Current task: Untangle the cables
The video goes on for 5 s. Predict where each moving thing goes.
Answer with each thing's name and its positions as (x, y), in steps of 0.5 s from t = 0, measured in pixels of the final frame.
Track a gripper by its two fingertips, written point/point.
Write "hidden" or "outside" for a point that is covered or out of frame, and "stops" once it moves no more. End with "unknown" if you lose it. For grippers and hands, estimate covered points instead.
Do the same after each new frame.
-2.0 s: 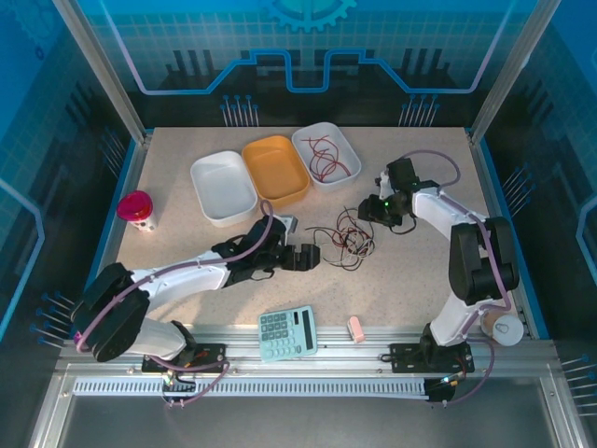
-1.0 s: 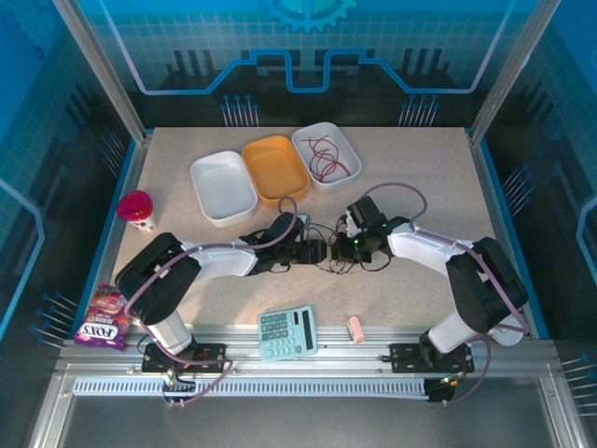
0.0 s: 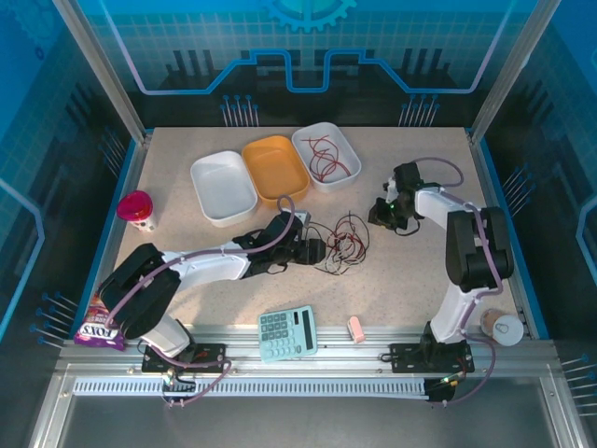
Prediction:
red cable: (347, 245) (343, 248) (340, 248) (339, 248) (338, 248) (339, 244) (344, 237) (366, 213) (367, 180) (367, 167) (358, 155)
robot's left gripper: (302, 246)/(322, 249) (308, 252)/(326, 255) (316, 248)/(324, 248) (317, 247)/(323, 248) (317, 247)/(323, 247) (317, 246)/(323, 247) (316, 246)/(321, 246) (316, 246)/(320, 246) (316, 246)/(320, 246) (316, 246)/(325, 246) (308, 223)/(330, 223)
robot's right gripper: (371, 222)/(376, 223) (351, 224)/(355, 225) (338, 226)/(343, 227) (339, 230)/(344, 232) (343, 228)/(349, 230) (347, 231)/(348, 231) (372, 209)/(372, 209) (396, 180)/(397, 180) (403, 148)/(403, 148) (415, 124)/(415, 124) (396, 123)/(397, 123)

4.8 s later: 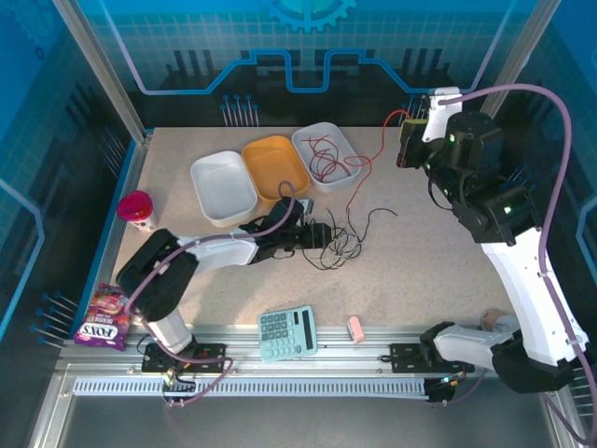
red cable: (368, 160) (344, 147) (330, 138) (331, 149) (335, 155) (333, 157) (331, 159) (329, 161) stops
robot's left gripper: (312, 236)/(329, 235) (284, 224)/(311, 223) (235, 242)/(266, 239) (229, 246)/(260, 242) (229, 247)/(260, 244) (230, 247)/(261, 243) stops
robot's right gripper: (408, 124)/(409, 124) (375, 112)/(376, 112) (349, 100)/(350, 99) (355, 107)/(356, 107) (365, 115)/(366, 115) (352, 132)/(352, 132) (346, 131)/(346, 131) (334, 159)/(335, 159) (333, 169)/(335, 169) (331, 161)/(342, 161) (337, 152)/(351, 152)

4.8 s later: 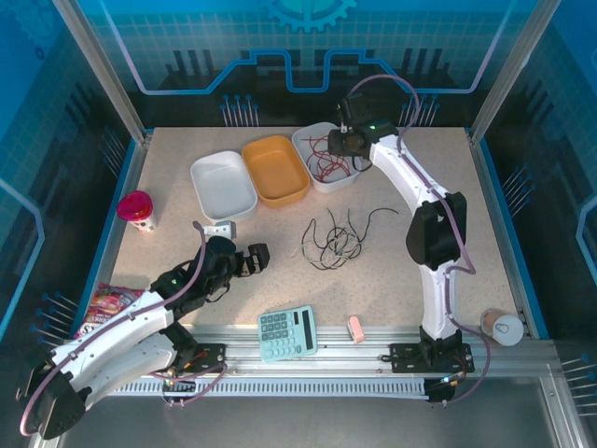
white cable: (326, 248) (326, 248) (326, 248) (326, 248) (326, 248) (325, 246) (324, 241) (316, 228) (299, 202) (282, 171) (281, 161)
robot's left gripper: (232, 252)/(263, 248) (239, 246)/(270, 243) (264, 228)/(293, 227) (283, 244)/(299, 248) (291, 248)/(301, 252) (297, 251)/(298, 251) (295, 239)/(296, 239) (292, 229)/(292, 229) (279, 195)/(280, 195) (265, 159)/(265, 159) (266, 126)/(266, 126)
robot's right gripper: (334, 146)/(348, 146) (342, 170)/(362, 170) (362, 203)/(395, 207) (384, 226)/(418, 235) (387, 229)/(421, 240) (374, 236)/(407, 243) (343, 227)/(376, 230) (332, 238)/(364, 237) (340, 244)/(371, 245) (343, 235)/(374, 238) (348, 218)/(380, 221)

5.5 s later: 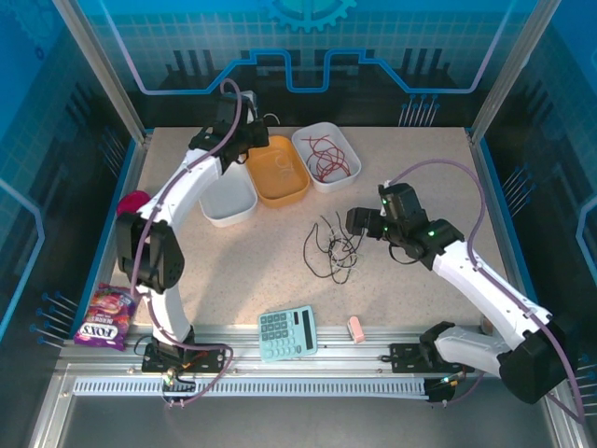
white cable: (280, 151) (277, 169) (276, 182) stops
white cable: (340, 249) (340, 249) (340, 249) (340, 249) (340, 249) (340, 249) (340, 249) (340, 249) (340, 249) (340, 243) (340, 230)
robot's left gripper: (261, 130)/(261, 130) (268, 155)/(268, 155) (261, 169)/(285, 165) (263, 159)/(292, 154) (318, 236)/(333, 248) (311, 236)/(328, 242) (301, 246)/(320, 247) (299, 248)/(319, 249) (299, 248)/(319, 249) (299, 248)/(319, 249) (292, 247)/(320, 247)
robot's right gripper: (353, 218)/(386, 222) (357, 220)/(390, 224) (357, 220)/(390, 224) (356, 223)/(389, 227) (358, 223)/(390, 230) (359, 228)/(380, 233) (343, 232)/(354, 234) (337, 235)/(342, 236) (337, 236)/(339, 236) (335, 236)/(338, 236) (339, 226)/(339, 226)

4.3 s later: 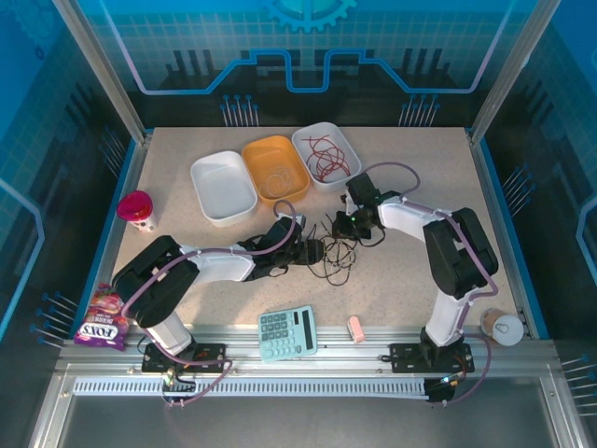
white cable: (340, 248) (340, 235) (340, 222) (338, 197) (304, 177) (278, 171) (276, 178) stops
robot's left gripper: (299, 248)/(319, 249) (297, 249)/(319, 249) (289, 237)/(318, 237) (276, 237)/(303, 236) (245, 236)/(274, 230) (222, 242)/(251, 234) (220, 244)/(250, 237) (226, 248)/(256, 243) (246, 249)/(277, 247) (264, 244)/(294, 244) (264, 244)/(294, 244)
robot's right gripper: (335, 235)/(339, 236) (337, 236)/(338, 236) (341, 205)/(341, 205) (348, 170)/(349, 170) (316, 147)/(317, 147) (279, 134)/(279, 134) (277, 148)/(290, 145) (294, 158)/(311, 154) (339, 204)/(356, 203) (363, 251)/(375, 253) (365, 252)/(372, 254)

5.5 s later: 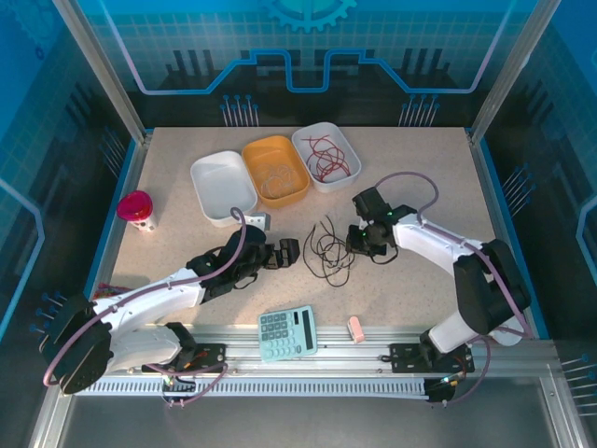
white cable: (340, 254) (340, 254) (340, 253) (343, 246) (348, 225) (352, 204) (353, 189) (350, 218) (350, 228) (353, 207) (351, 201)
black cables: (335, 249) (335, 249) (335, 249) (335, 248) (337, 245) (340, 240) (342, 233) (343, 239) stops
robot's left gripper: (264, 244)/(294, 244) (264, 244)/(294, 244) (263, 244)/(293, 243) (263, 245)/(293, 244) (263, 245)/(293, 244) (262, 245)/(292, 243) (262, 245)/(292, 243) (262, 245)/(292, 244) (261, 246)/(291, 244) (268, 242)/(297, 244) (311, 235)/(325, 252)
robot's right gripper: (351, 248)/(357, 250) (351, 255)/(355, 256) (354, 250)/(354, 250) (363, 226)/(364, 226) (365, 203)/(366, 203) (364, 180)/(365, 180) (362, 158)/(363, 158) (358, 209)/(358, 209) (352, 225)/(353, 225) (364, 188)/(364, 188) (360, 178)/(361, 178)

